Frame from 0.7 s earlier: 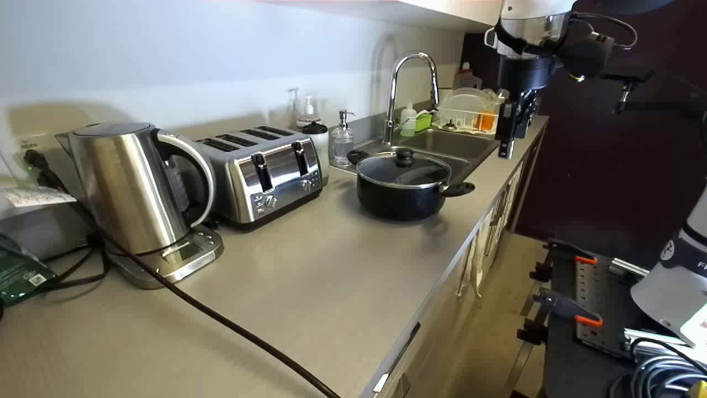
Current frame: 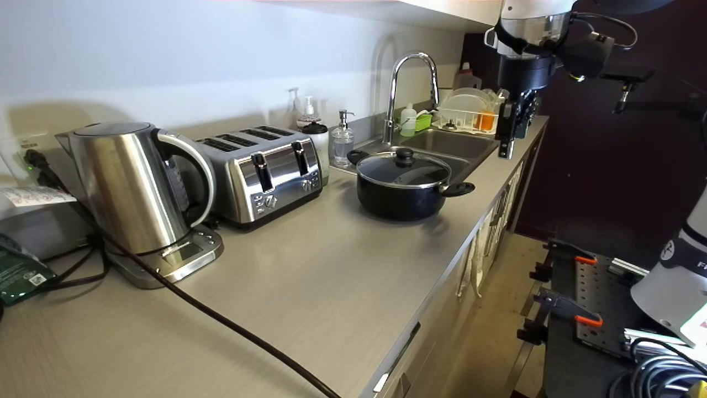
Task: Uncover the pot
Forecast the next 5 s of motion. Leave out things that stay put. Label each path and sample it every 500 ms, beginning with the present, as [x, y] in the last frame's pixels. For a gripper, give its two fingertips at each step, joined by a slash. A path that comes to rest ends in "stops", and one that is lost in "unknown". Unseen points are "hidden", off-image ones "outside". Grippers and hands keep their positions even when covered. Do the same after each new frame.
robot gripper: [505, 157]/[519, 138] [495, 155]/[509, 136] [483, 152]/[497, 135] [460, 149]/[474, 133] [438, 147]/[450, 131] [422, 146]/[433, 130] [415, 147]/[425, 132] [411, 154]/[420, 139] [406, 160]/[415, 144] [403, 161]/[410, 150] [403, 159]/[406, 153]

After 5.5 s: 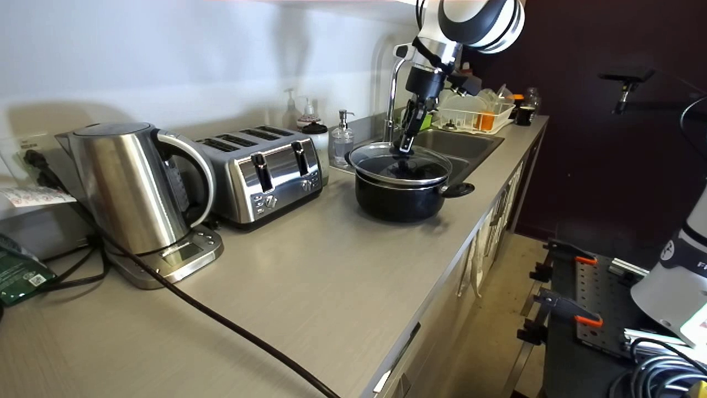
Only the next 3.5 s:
glass pot lid with black knob: [401, 163] [402, 179] [392, 208] [391, 245] [383, 255] [375, 265] [369, 268] [363, 267]
robot gripper: [403, 155]/[403, 149] [408, 170]/[400, 164] [403, 197]/[389, 191] [399, 231]/[384, 223] [392, 241]/[378, 233] [384, 252]/[371, 244] [377, 254]/[360, 242] [371, 253]/[347, 233]

